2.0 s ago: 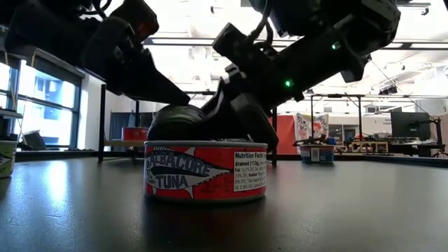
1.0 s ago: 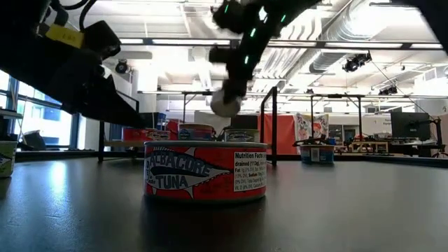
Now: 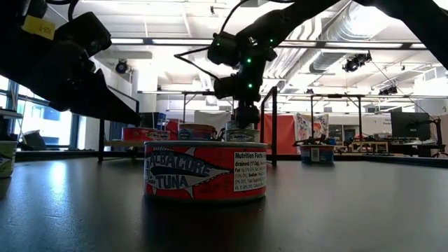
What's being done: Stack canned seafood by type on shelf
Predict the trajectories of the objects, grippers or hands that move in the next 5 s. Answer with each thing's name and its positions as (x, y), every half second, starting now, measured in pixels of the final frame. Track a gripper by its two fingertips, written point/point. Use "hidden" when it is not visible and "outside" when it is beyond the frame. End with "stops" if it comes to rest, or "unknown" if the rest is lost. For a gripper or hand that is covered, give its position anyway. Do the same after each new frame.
green tuna can: (3, 160) (3, 160) (3, 160) (3, 160) (3, 160) (3, 160) (35, 160) (56, 160) stops
left black gripper: (140, 118)/(138, 125) (139, 117)/(137, 123) (138, 115)/(136, 121) (151, 92)/(148, 99) (169, 58)/(165, 66) outside (55, 125)/(48, 126) (132, 98)/(129, 104) (149, 93)/(146, 99) (158, 95)/(154, 101) (199, 106)/(195, 112)
right black gripper: (243, 120)/(242, 128) (263, 116)/(264, 121) (284, 111)/(287, 114) (304, 114)/(308, 120) (301, 126)/(304, 134) (297, 129)/(301, 138) (291, 122)/(294, 128) (329, 53)/(333, 60) outside outside outside

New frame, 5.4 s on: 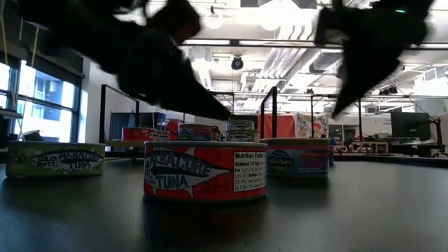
blue and pink seafood can: (294, 158) (292, 158) (282, 157) (232, 138) (200, 92) hidden (218, 155) (218, 155) (217, 155) (216, 155) (190, 155)
left black gripper: (231, 114)/(227, 120) (285, 123)/(281, 131) (281, 140)/(276, 149) (236, 120)/(230, 127) (207, 73)/(203, 78) (199, 70)/(195, 73) (203, 79)/(200, 82) (193, 97)/(191, 101) (187, 121)/(185, 125) (190, 139)/(187, 143) (194, 97)/(190, 101)
right black gripper: (330, 115)/(334, 118) (352, 152)/(359, 157) (318, 133)/(322, 139) (323, 118)/(327, 125) (322, 117)/(326, 124) (321, 116)/(325, 123) (320, 119)/(325, 126) (289, 133)/(293, 139) (256, 144)/(260, 151) (237, 150)/(241, 157) (249, 155)/(254, 162)

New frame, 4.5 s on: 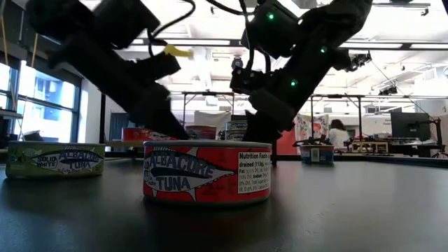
blue and pink seafood can: (216, 155) (190, 155) (176, 155) (179, 155) (180, 155) (179, 118) (195, 62) (195, 100) (193, 119) stops
left black gripper: (190, 139)/(187, 143) (194, 97)/(190, 101) (174, 99)/(162, 106) (180, 139)/(162, 160) (181, 141)/(174, 148) (182, 104)/(177, 110) (202, 50)/(198, 55) (203, 91)/(196, 94) (201, 111)/(194, 114) (201, 112)/(195, 115) (206, 106)/(202, 108)
right black gripper: (237, 150)/(241, 157) (249, 155)/(254, 162) (252, 157)/(257, 164) (258, 160)/(263, 167) stops

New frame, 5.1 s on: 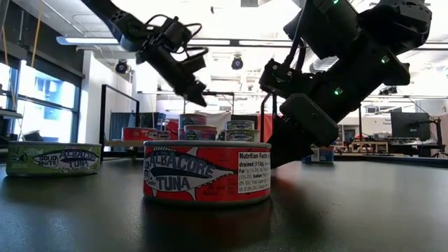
green tuna can: (54, 159) (54, 159) (54, 159) (54, 159) (54, 159) (54, 159) (110, 158) (141, 158) (146, 157) (155, 151) (171, 138)
blue and pink seafood can: (193, 120) (195, 120) (200, 120) stops
left black gripper: (206, 104)/(204, 107) (200, 106)/(197, 110) (207, 102)/(204, 106) (197, 78)/(194, 81) (162, 52)/(158, 57) (84, 82)/(80, 87) (139, 127)/(135, 133) (172, 113)/(168, 119) (156, 135)/(148, 154) (161, 137)/(156, 151) (180, 123)/(176, 129)
right black gripper: (259, 162)/(265, 169) (257, 161)/(263, 168) (256, 160)/(262, 167) (251, 156)/(256, 164) (240, 148)/(245, 156) (235, 146)/(240, 154) (224, 140)/(228, 148) (223, 139)/(228, 146) (225, 139)/(229, 146) (217, 124)/(222, 133) (204, 98)/(210, 117)

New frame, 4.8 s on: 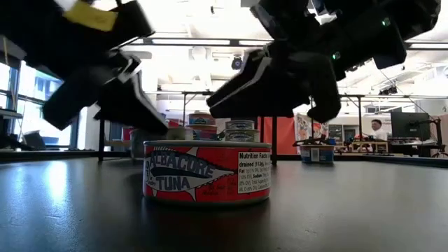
green tuna can: (162, 143) (186, 131) (204, 118) (208, 109) (229, 106) (239, 110) (241, 119) (242, 122) stops
left black gripper: (169, 128)/(164, 135) (197, 115)/(193, 120) (212, 93)/(208, 100) (202, 76)/(198, 82) (150, 75)/(146, 80) (133, 81)/(129, 87) (134, 81)/(130, 87) (134, 81)/(131, 87) (141, 77)/(137, 84) (208, 102)/(203, 110) (248, 136)/(242, 142)
right black gripper: (206, 102)/(211, 114) (199, 94)/(209, 121) (211, 93)/(214, 131) (218, 88)/(207, 119) (234, 93)/(227, 115) (243, 101)/(240, 116) (244, 109)/(242, 124) (235, 99)/(233, 115) (292, 88)/(321, 136) outside outside

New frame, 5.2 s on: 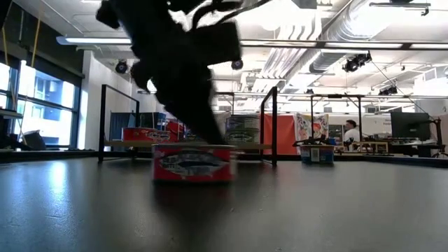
red albacore tuna can: (194, 164) (145, 158) (137, 157) (140, 158) (143, 158) (145, 158) (144, 147) (140, 118) (141, 95) (161, 92) (155, 115)
left black gripper: (227, 144)/(220, 148) (168, 109)/(164, 113) (148, 105)/(145, 108) (138, 108)/(134, 111) (128, 111)/(124, 113) (157, 133)/(151, 146) (168, 136)/(163, 153) (154, 110)/(149, 124) (148, 89)/(142, 99) (169, 87)/(164, 91) (165, 106)/(161, 109)
right black gripper: outside (302, 92)/(306, 99) (288, 104)/(293, 111) (271, 119)/(276, 126) (254, 133)/(260, 141) stops

